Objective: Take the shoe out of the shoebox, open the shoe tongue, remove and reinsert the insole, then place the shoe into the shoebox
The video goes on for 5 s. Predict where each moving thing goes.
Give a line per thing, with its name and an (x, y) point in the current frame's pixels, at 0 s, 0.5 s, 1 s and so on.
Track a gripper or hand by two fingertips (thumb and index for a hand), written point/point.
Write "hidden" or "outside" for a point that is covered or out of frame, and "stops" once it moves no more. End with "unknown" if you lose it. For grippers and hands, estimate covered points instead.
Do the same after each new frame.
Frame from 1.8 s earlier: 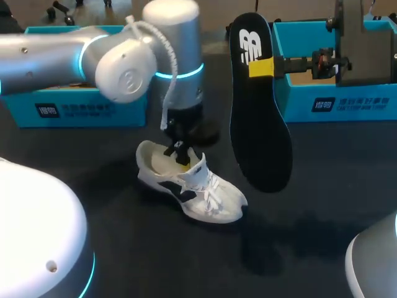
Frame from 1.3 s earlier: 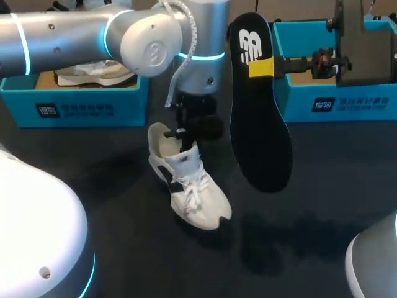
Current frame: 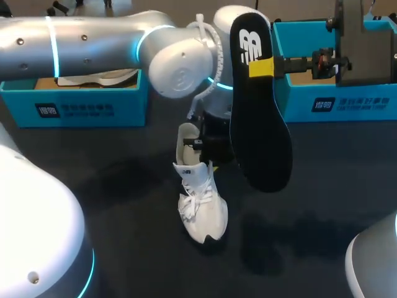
white sneaker: (201, 188) (204, 191) (206, 194) stops
black and blue insole: (258, 107) (258, 107) (258, 107) (258, 107) (263, 104) (283, 97) (302, 90) (300, 86) (297, 82) (295, 80) (285, 78)
robot's left gripper: (207, 172)/(206, 172) (213, 179)/(211, 179) (223, 181)/(212, 180) (240, 158)/(207, 161) (242, 128)/(207, 135) (227, 101)/(191, 114) (213, 97)/(178, 114) (212, 97)/(179, 115) (215, 88)/(187, 114) (214, 68)/(194, 99) (212, 58)/(200, 89)
robot's right gripper: (250, 71)/(250, 71) (250, 71)/(250, 71) (250, 71)/(250, 71) (250, 71)/(250, 71) (252, 69)/(252, 69) (276, 57)/(277, 58) (299, 48)/(299, 48) (295, 46)/(295, 47) (289, 43)/(289, 43) (290, 42)/(290, 43) (281, 40)/(281, 41)

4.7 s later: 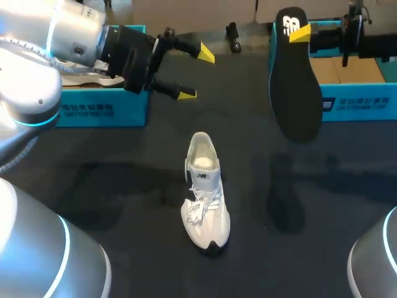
black and blue insole: (295, 79) (279, 77) (264, 76) (253, 75) (247, 74) (243, 73) (224, 72) (216, 72) (208, 71) (206, 73) (203, 71)
human hand: outside (12, 34)/(14, 43) (12, 37)/(13, 53) (12, 37)/(13, 53) (12, 37)/(13, 53) (12, 37)/(13, 53) (12, 37)/(13, 53) (12, 37)/(13, 53) (12, 37)/(13, 53) (12, 37)/(13, 53) outside
robot's left gripper: (213, 61)/(197, 93) (213, 58)/(204, 90) (222, 59)/(218, 90) (236, 59)/(232, 90) (245, 69)/(242, 88) (246, 79)/(246, 82) (227, 74)/(227, 76) (212, 70)/(212, 72) (207, 75)/(207, 77) stops
robot's right gripper: (289, 40)/(289, 41) (276, 38)/(276, 40) (257, 44)/(257, 45) (244, 42)/(244, 43) (238, 43)/(239, 44) (235, 46)/(235, 47) (241, 41)/(243, 61) (254, 47)/(255, 73) (267, 54)/(265, 79) stops

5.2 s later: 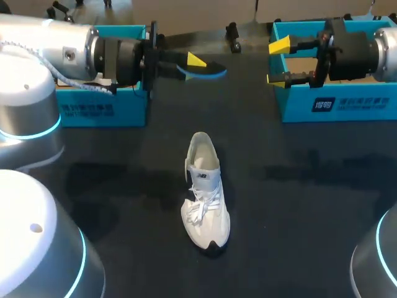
black and blue insole: (202, 70) (201, 71) (201, 73) (201, 79) (204, 91) (208, 102) (209, 100) (211, 99) (213, 99) stops
robot's left gripper: (206, 67)/(205, 70) (201, 64)/(201, 67) (203, 65)/(203, 67) (203, 67)/(203, 68) (206, 73)/(206, 72) (212, 79)/(212, 77) (216, 76)/(215, 74) (216, 75)/(216, 73) stops
robot's right gripper: (269, 52)/(268, 78) (269, 52)/(267, 78) (269, 52)/(267, 78) (269, 52)/(267, 78) (269, 52)/(268, 77) (262, 45)/(270, 72) (257, 36)/(273, 65) (252, 30)/(274, 58) (242, 19)/(271, 45) (232, 20)/(270, 41) (229, 20)/(270, 37)

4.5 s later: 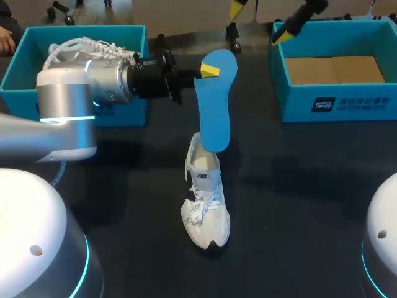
robot's right gripper: (232, 20)/(270, 41) (229, 20)/(270, 37) (228, 20)/(269, 37) (218, 31)/(262, 41) (190, 34)/(235, 39) (195, 48)/(241, 47) (198, 49)/(244, 48) (198, 50)/(245, 48) (193, 48)/(239, 49) (215, 68)/(260, 72) (240, 63)/(281, 70)

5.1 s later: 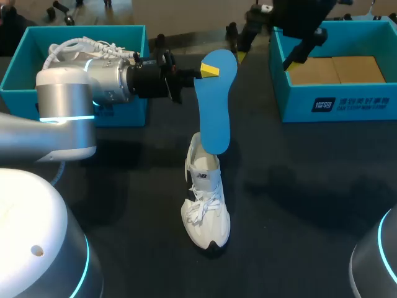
black and blue insole: (215, 99) (215, 99) (215, 99) (215, 99) (215, 99) (214, 99) (211, 85) (207, 69) (203, 56) (203, 55) (201, 59)
robot's left gripper: (219, 74)/(218, 72) (219, 74)/(218, 72) (219, 74)/(218, 72) (219, 74)/(218, 72) (219, 74)/(218, 72) (219, 77)/(219, 75) (215, 67)/(214, 66) (208, 55)/(208, 55) (206, 52)/(205, 54) (205, 53)/(205, 55) (204, 58)/(204, 61)
robot's right gripper: (242, 61)/(282, 69) (248, 65)/(283, 76) (256, 69)/(281, 84) (263, 71)/(277, 90) (268, 73)/(275, 93) stops

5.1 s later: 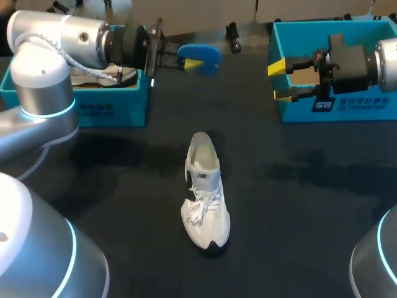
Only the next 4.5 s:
black and blue insole: (201, 60) (201, 60) (201, 60) (201, 61) (206, 65) (216, 65) (223, 64) stops
robot's left gripper: (203, 59)/(203, 61) (204, 62)/(204, 64) (203, 65)/(203, 67) (205, 72)/(205, 73) (208, 73)/(208, 75) (221, 73)/(221, 74) (227, 73)/(227, 74) stops
robot's right gripper: (268, 73)/(274, 94) (268, 73)/(274, 94) (268, 73)/(274, 94) (266, 75)/(272, 95) (248, 72)/(256, 91) (235, 81)/(239, 91) (232, 82)/(235, 90) (234, 80)/(237, 88) (232, 79)/(234, 87) (231, 82)/(233, 88)

